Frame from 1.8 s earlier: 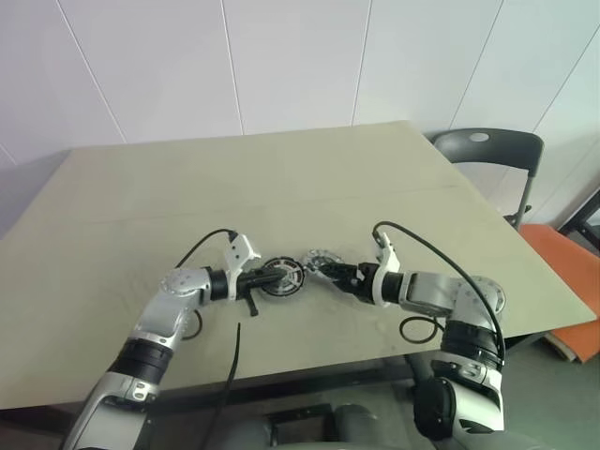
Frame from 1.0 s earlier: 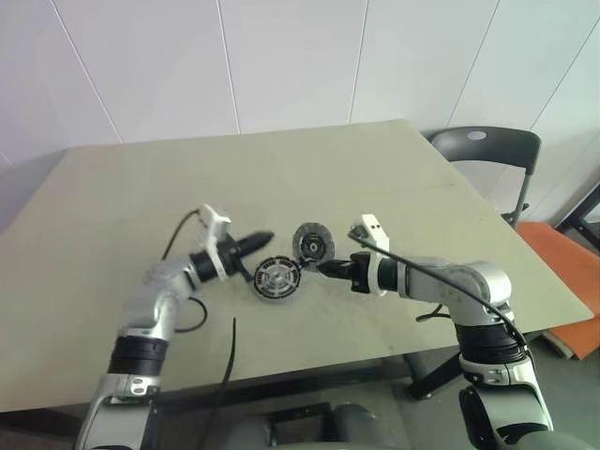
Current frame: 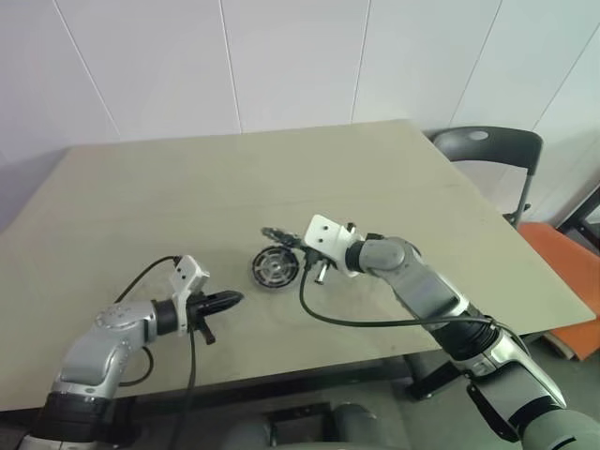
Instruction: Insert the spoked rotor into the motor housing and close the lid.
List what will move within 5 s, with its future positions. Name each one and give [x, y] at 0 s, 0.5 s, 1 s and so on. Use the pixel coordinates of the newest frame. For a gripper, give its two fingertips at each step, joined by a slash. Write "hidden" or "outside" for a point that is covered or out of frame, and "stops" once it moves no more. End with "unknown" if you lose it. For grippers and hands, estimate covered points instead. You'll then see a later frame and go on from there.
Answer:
gray round lid: [282, 238] [286, 251] [284, 257] [283, 260] [284, 260] [282, 260] [280, 260] stops
left gripper: [243, 295]/[241, 298] [242, 292]/[240, 295] [243, 292]/[241, 295] [245, 287]/[244, 290] [248, 284]/[246, 287] [249, 283]/[247, 285] [252, 281]/[250, 284] [255, 283]/[253, 287] [253, 284]/[251, 287] [239, 282]/[237, 285] [232, 283]/[231, 286]
right gripper: [295, 246]/[297, 242] [296, 255]/[297, 248] [304, 282]/[309, 265] [294, 276]/[302, 254] [277, 269]/[282, 247] [272, 274]/[277, 250] [266, 270]/[276, 247] [257, 270]/[271, 247] [255, 269]/[271, 246] [257, 265]/[273, 246] [256, 261]/[274, 242]

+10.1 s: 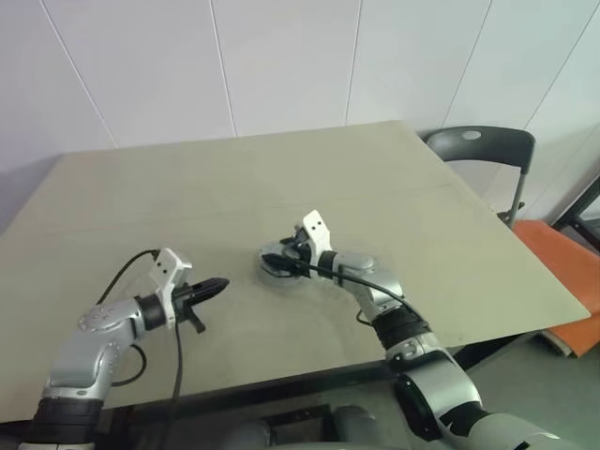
left gripper: [229, 280]/[227, 283] [230, 282]/[228, 285] [234, 284]/[232, 286] [255, 272]/[253, 275] [276, 260]/[274, 263] [281, 258]/[279, 261] [281, 259]/[279, 262] [281, 260]/[279, 263] [284, 262]/[282, 265] [281, 263]/[279, 266] [280, 264]/[278, 267]
right gripper: [262, 256]/[279, 242] [261, 260]/[278, 243] [262, 265]/[278, 246] [263, 268]/[278, 247] [265, 270]/[279, 249] [265, 271]/[282, 250] [265, 272]/[284, 251] [266, 272]/[287, 251] [273, 268]/[293, 245] [285, 243]/[304, 223] [294, 247]/[314, 243]

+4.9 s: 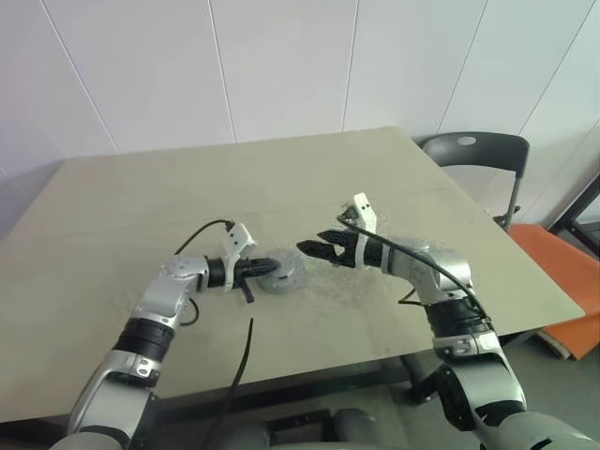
gray round lid: [280, 268] [280, 268] [280, 268] [280, 268] [279, 268] [279, 268] [274, 265] [271, 265] [269, 265] [263, 259] [261, 247]
round motor housing: [280, 273] [280, 273] [280, 273] [280, 273] [279, 273] [279, 272] [274, 270] [271, 269] [269, 270] [263, 264] [261, 252]
left gripper: [280, 263]/[278, 266] [278, 266]/[276, 268] [277, 267]/[275, 270] [277, 268]/[275, 271] [276, 268]/[274, 271] [276, 267]/[274, 270] [272, 261]/[270, 264] [269, 255]/[267, 258] [266, 248]/[264, 252] [245, 251]/[242, 255] [233, 253]/[230, 258]
right gripper: [296, 245]/[317, 234] [287, 253]/[306, 265] [289, 258]/[312, 275] [293, 257]/[315, 276] [285, 259]/[307, 279] [281, 259]/[300, 279] [286, 257]/[295, 269] [286, 258]/[292, 267] [284, 260]/[291, 268] [279, 251]/[285, 262] [278, 241]/[284, 252]

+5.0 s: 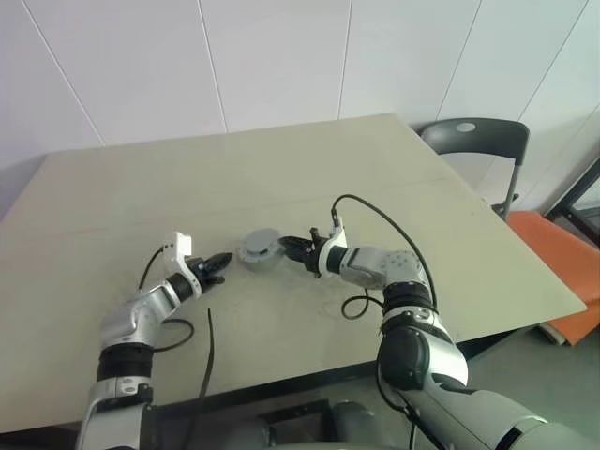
gray round lid: [261, 246] [254, 242] [246, 240] [243, 239] [241, 235] [239, 231] [237, 223] [154, 216] [111, 247] [108, 263] [126, 264]
round motor housing: [261, 251] [254, 247] [246, 244] [243, 242] [241, 239] [239, 234] [237, 226] [154, 219] [111, 250] [109, 266] [127, 267]
left gripper: [232, 253]/[230, 258] [233, 230]/[231, 236] [236, 216]/[228, 238] [236, 222]/[230, 239] [241, 221]/[235, 235] [241, 216]/[235, 230] [235, 207]/[231, 223] [149, 202]/[150, 214] [106, 231]/[111, 245] [108, 247]/[115, 261] [179, 250]/[152, 259]
right gripper: [278, 240]/[284, 251] [270, 235]/[277, 247] [263, 233]/[270, 245] [261, 231]/[268, 243] [260, 229]/[267, 242] [259, 224]/[266, 239] [263, 211]/[272, 235] [271, 195]/[281, 220] [270, 187]/[282, 211] [268, 187]/[280, 210] [263, 200]/[279, 215]

